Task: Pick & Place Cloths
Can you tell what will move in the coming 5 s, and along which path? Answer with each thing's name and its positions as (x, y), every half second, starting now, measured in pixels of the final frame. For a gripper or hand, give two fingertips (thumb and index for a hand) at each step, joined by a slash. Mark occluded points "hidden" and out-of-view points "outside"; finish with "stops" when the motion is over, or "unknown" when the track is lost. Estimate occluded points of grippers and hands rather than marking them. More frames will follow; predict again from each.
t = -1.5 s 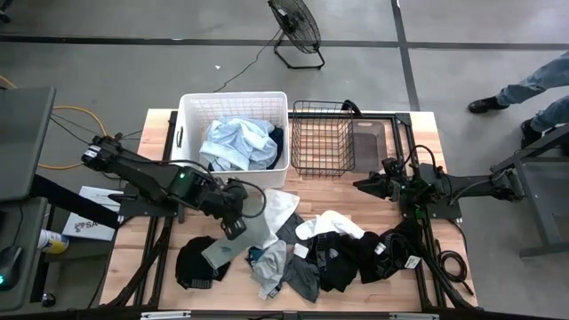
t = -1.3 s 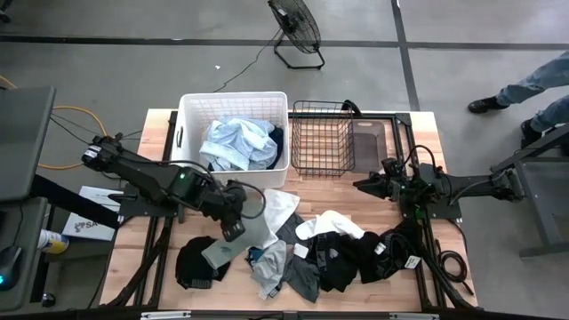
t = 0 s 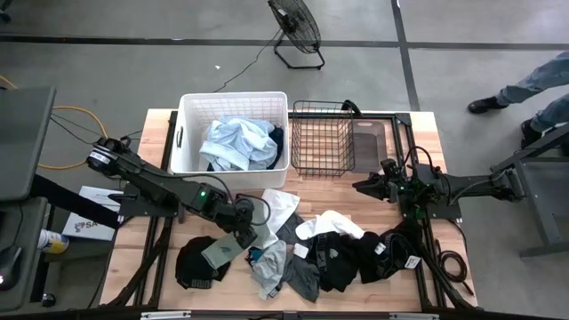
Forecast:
pale green sock: (235, 242) (235, 243) (235, 244) (235, 244) (268, 231) (306, 171) (305, 136) (303, 101) (306, 89) (307, 88) (325, 100)
passerby's hand: outside outside outside outside (500, 13)/(492, 16) (476, 50)/(466, 54) (481, 91)/(472, 91) (487, 131)/(478, 127) (489, 164)/(483, 161) (489, 203)/(480, 202) (498, 209)/(491, 206)
robot's left gripper: (243, 227)/(252, 238) (247, 226)/(255, 236) (254, 231)/(257, 235) (254, 237)/(254, 237) (273, 222)/(273, 222) (302, 165)/(302, 165) (305, 106)/(305, 106) (303, 85)/(303, 85) (306, 75)/(306, 75) (308, 74)/(308, 74) (322, 83)/(322, 83)
robot's right gripper: (356, 189)/(352, 186) (356, 189)/(352, 186) (356, 189)/(352, 186) (357, 190)/(352, 187) (362, 189)/(355, 186) (367, 176)/(361, 168) (365, 166)/(361, 158) (362, 166)/(359, 157) (360, 165)/(358, 155) (359, 165)/(357, 155) (364, 158)/(364, 146)

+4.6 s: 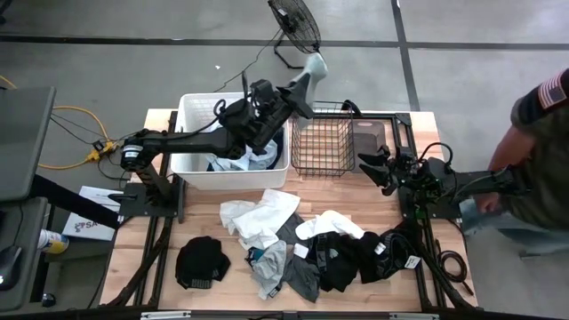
pale green sock: (308, 88) (329, 103) (333, 128) (336, 143) (334, 149) (334, 148) (340, 142) (362, 132) (377, 131) (378, 140) (375, 145)
passerby's hand: (489, 211)/(479, 211) (501, 209)/(493, 205) (537, 278)/(530, 270) outside outside outside outside outside outside outside outside
robot's left gripper: (308, 74)/(308, 74) (327, 88)/(327, 88) (335, 116)/(335, 116) (334, 130)/(334, 130) (334, 136)/(334, 136) (334, 137)/(334, 137) (334, 133)/(334, 138) (312, 108)/(311, 116) (291, 94)/(292, 102) (284, 95)/(283, 103) (282, 95)/(281, 104)
robot's right gripper: (359, 165)/(357, 156) (364, 156)/(365, 142) (365, 142)/(368, 125) (347, 144)/(350, 126) (329, 148)/(333, 131) (331, 142)/(332, 137) (335, 138)/(335, 137) (366, 115)/(366, 115) (381, 115)/(381, 115) (378, 120)/(378, 120) (370, 128)/(370, 128)

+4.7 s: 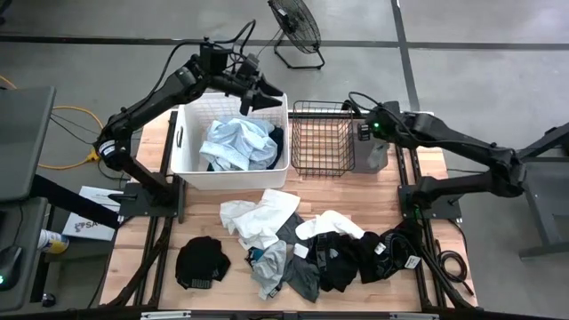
robot's left gripper: (282, 95)/(281, 103) (282, 95)/(281, 104) (281, 98)/(280, 106) (281, 98)/(280, 106) (281, 98)/(280, 107) (281, 98)/(280, 107) (281, 99)/(280, 107) (279, 101)/(279, 109) (263, 127)/(264, 135) (244, 158)/(249, 169) (235, 182)/(247, 190)
robot's right gripper: (377, 124)/(377, 124) (369, 134)/(369, 134) (369, 138)/(369, 138) (369, 143)/(369, 143) (369, 148)/(369, 147) (365, 145)/(371, 138) (362, 151)/(372, 147) (365, 175)/(373, 170) (366, 193)/(373, 184) (362, 196)/(367, 185) (361, 195)/(367, 184)

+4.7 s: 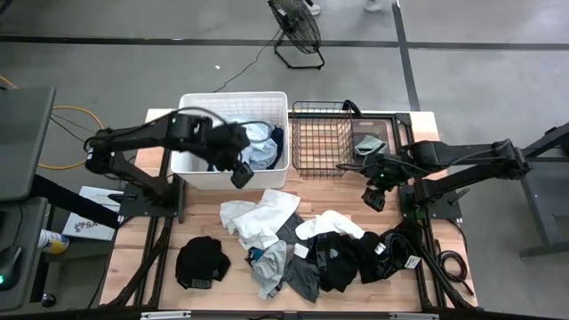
white underwear: (260, 219) (260, 219) (260, 219) (261, 219) (261, 218) (263, 217) (286, 209) (300, 190) (304, 173) (309, 164) (310, 161)
robot's left gripper: (241, 165)/(250, 175) (237, 194)/(249, 202) (237, 212)/(249, 221) (235, 217)/(248, 227) (245, 228)/(254, 236) (247, 229)/(248, 230) (272, 214)/(273, 215) (287, 190)/(288, 191) (295, 173)/(295, 175) (298, 162)/(298, 164) (302, 162)/(302, 164)
robot's right gripper: (362, 197)/(367, 186) (361, 194)/(366, 183) (359, 194)/(365, 184) (358, 194)/(364, 184) (356, 194)/(362, 183) (356, 194)/(362, 183) (346, 194)/(349, 183) (330, 194)/(328, 181) (322, 175)/(322, 159) (316, 177)/(317, 151) (303, 172)/(306, 152)

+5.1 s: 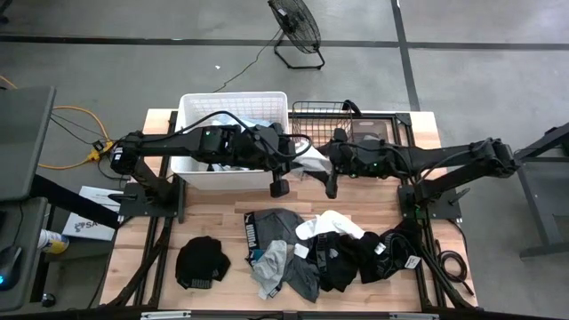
white underwear: (309, 160) (309, 161) (315, 150) (323, 133) (321, 138) (318, 146) (318, 150) stops
robot's left gripper: (302, 162)/(302, 164) (301, 158)/(302, 167) (278, 133)/(285, 154) (256, 132)/(265, 152) (244, 142)/(253, 161) (228, 164)/(237, 183) (222, 177)/(233, 195) (212, 194)/(222, 212) (204, 230)/(207, 250) (196, 244)/(194, 263) (201, 247)/(201, 256)
robot's right gripper: (303, 169)/(307, 152) (306, 161)/(306, 160) (313, 147)/(313, 146) (329, 131)/(329, 130) (320, 139)/(320, 138) (318, 149)/(318, 147) (316, 153)/(319, 145) (318, 150)/(322, 138) (326, 165)/(328, 151) (326, 190)/(328, 176) (321, 207)/(325, 195)

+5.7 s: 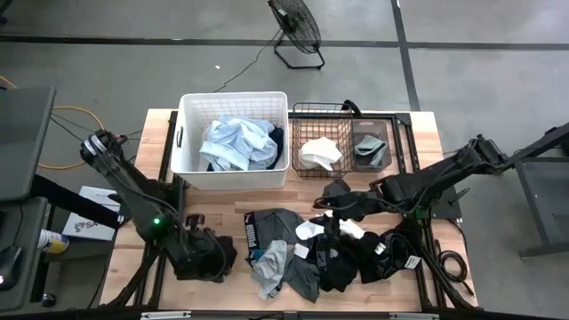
black underwear: (212, 259) (234, 250) (259, 212) (284, 175) (284, 152) (284, 145) (295, 157) (305, 159) (315, 155) (325, 147) (333, 132)
robot's left gripper: (206, 252)/(206, 254) (223, 242)/(223, 245) (249, 218)/(249, 221) (271, 170)/(272, 172) (272, 146)/(273, 148) (273, 142)/(274, 144) (288, 157)/(288, 159) (289, 158)/(289, 160) (287, 152)/(291, 165) (278, 134)/(288, 154) (261, 123)/(271, 144)
robot's right gripper: (310, 220)/(313, 208) (299, 221)/(298, 206) (298, 214)/(295, 196) (294, 195)/(293, 176) (291, 179)/(296, 157) (292, 164)/(305, 137) (286, 168)/(292, 140) (289, 168)/(291, 155) (296, 164)/(297, 161) (321, 142)/(322, 139) (326, 128)/(328, 126)

